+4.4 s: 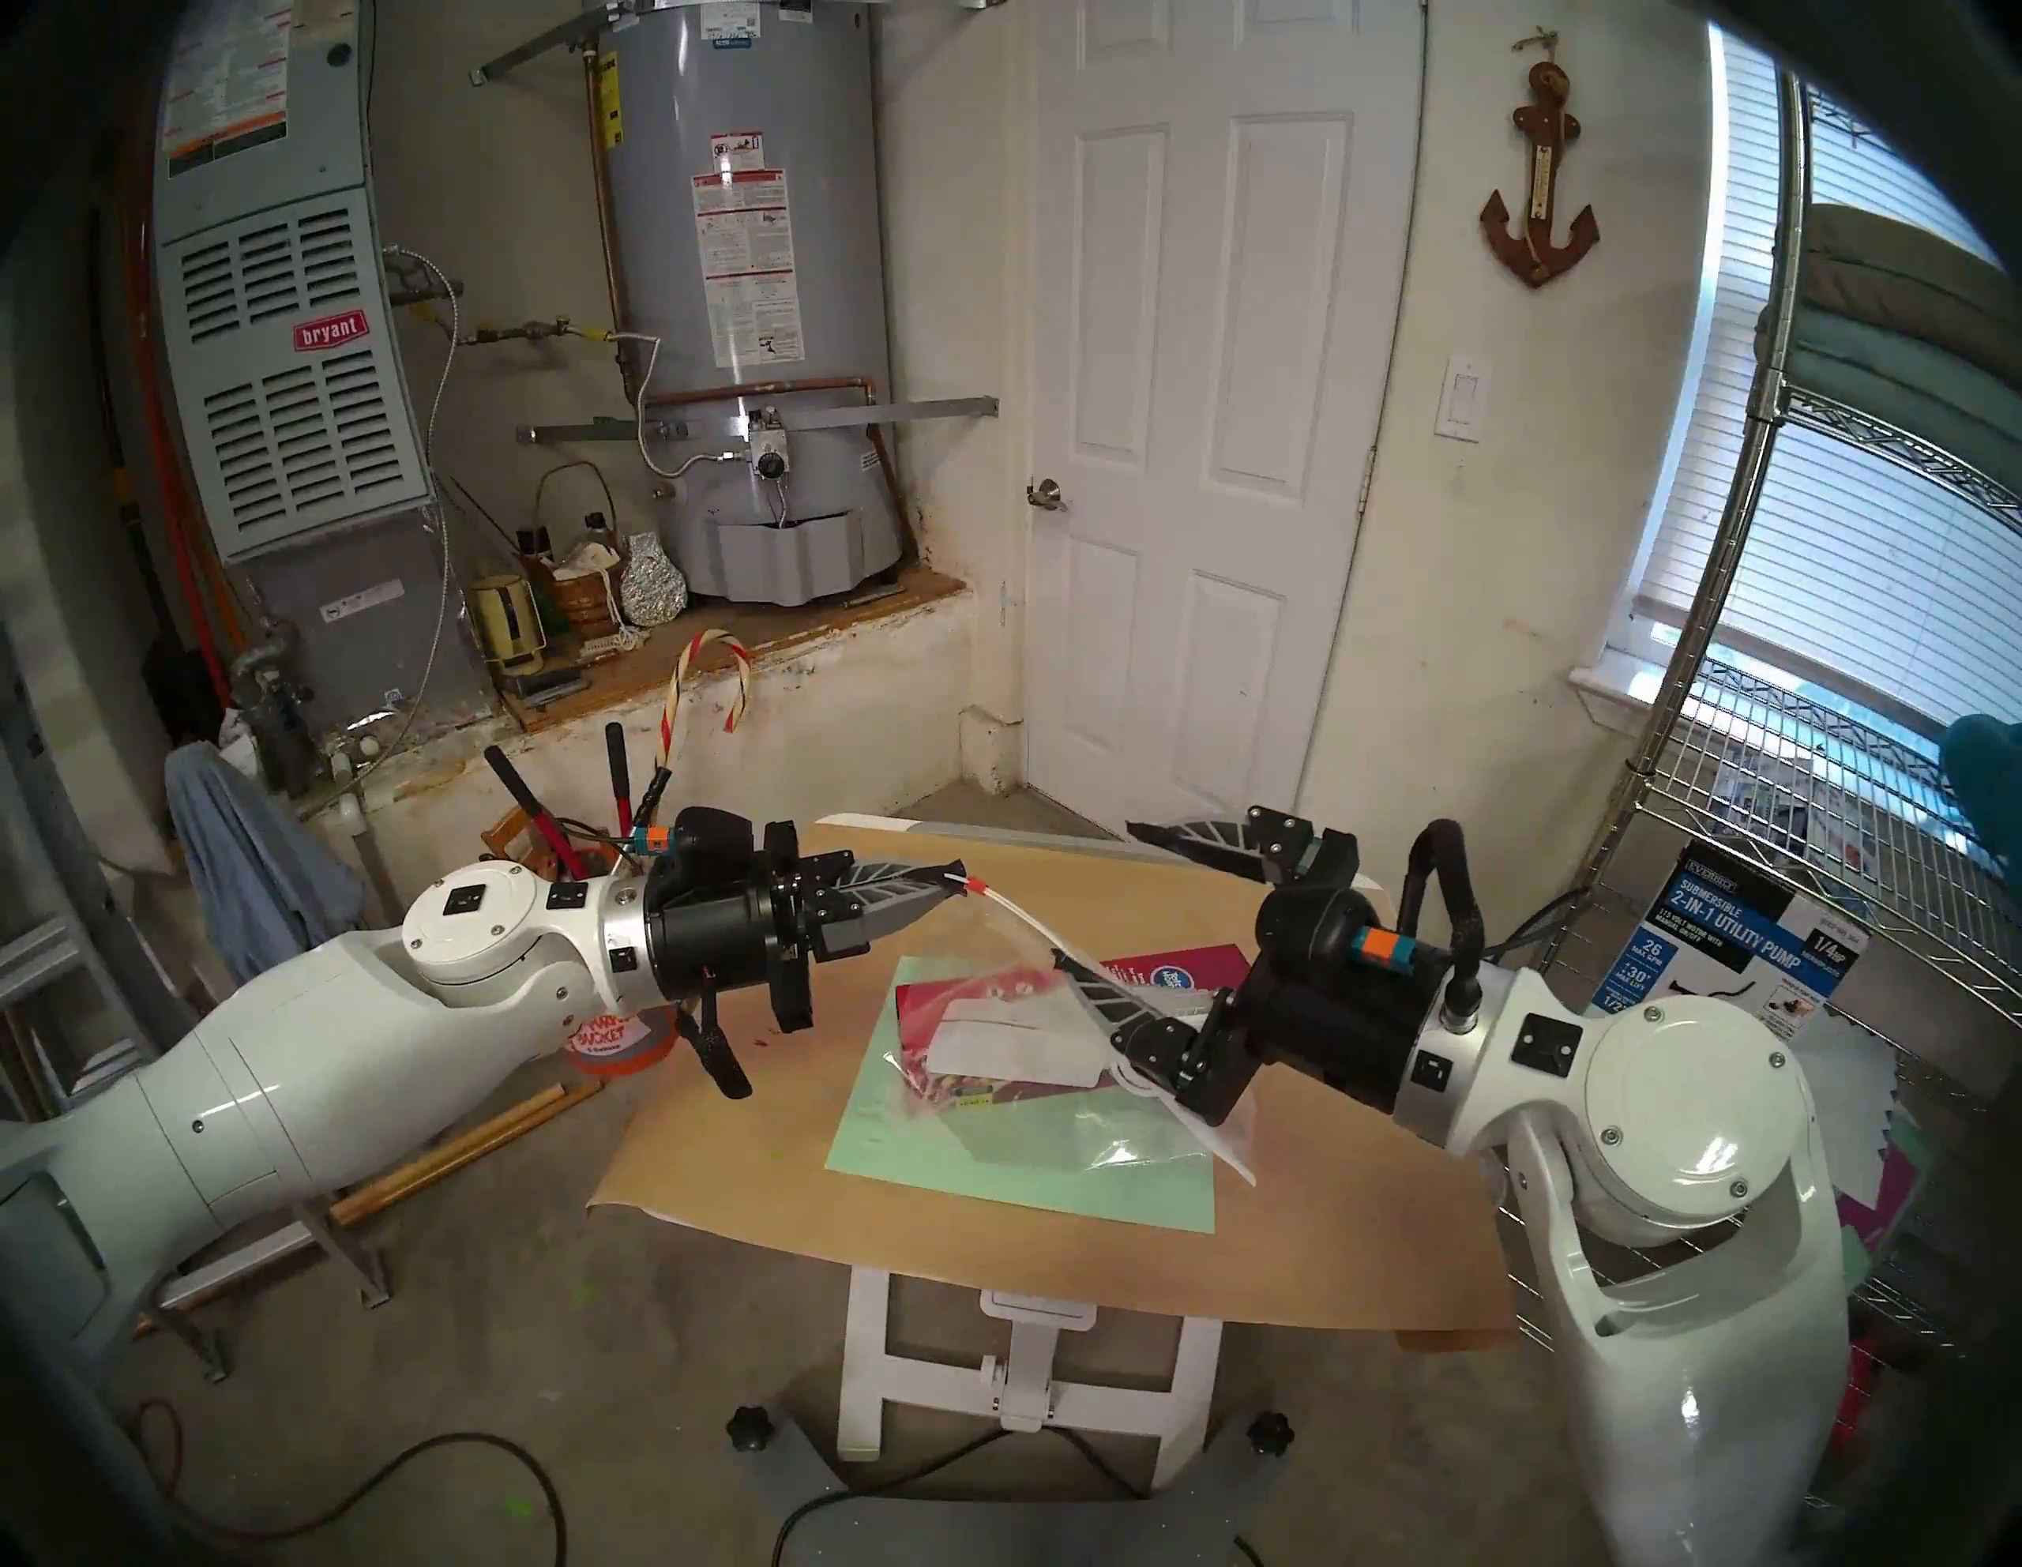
robot's left gripper: (954, 879)/(955, 883) (963, 889)/(963, 892) (962, 890)/(963, 893) (970, 892)/(971, 895) (974, 913)/(975, 916) (979, 915)/(980, 919) (972, 917)/(972, 920) (968, 913)/(968, 916) stops
robot's right gripper: (1143, 834)/(1067, 954) (1082, 865)/(1010, 986) (1058, 880)/(987, 996) (1037, 884)/(964, 994) (1025, 880)/(962, 976) (1010, 894)/(961, 969) (1009, 896)/(967, 961) (991, 904)/(965, 942) (993, 896)/(965, 937) (988, 907)/(977, 923) (992, 916)/(990, 920)

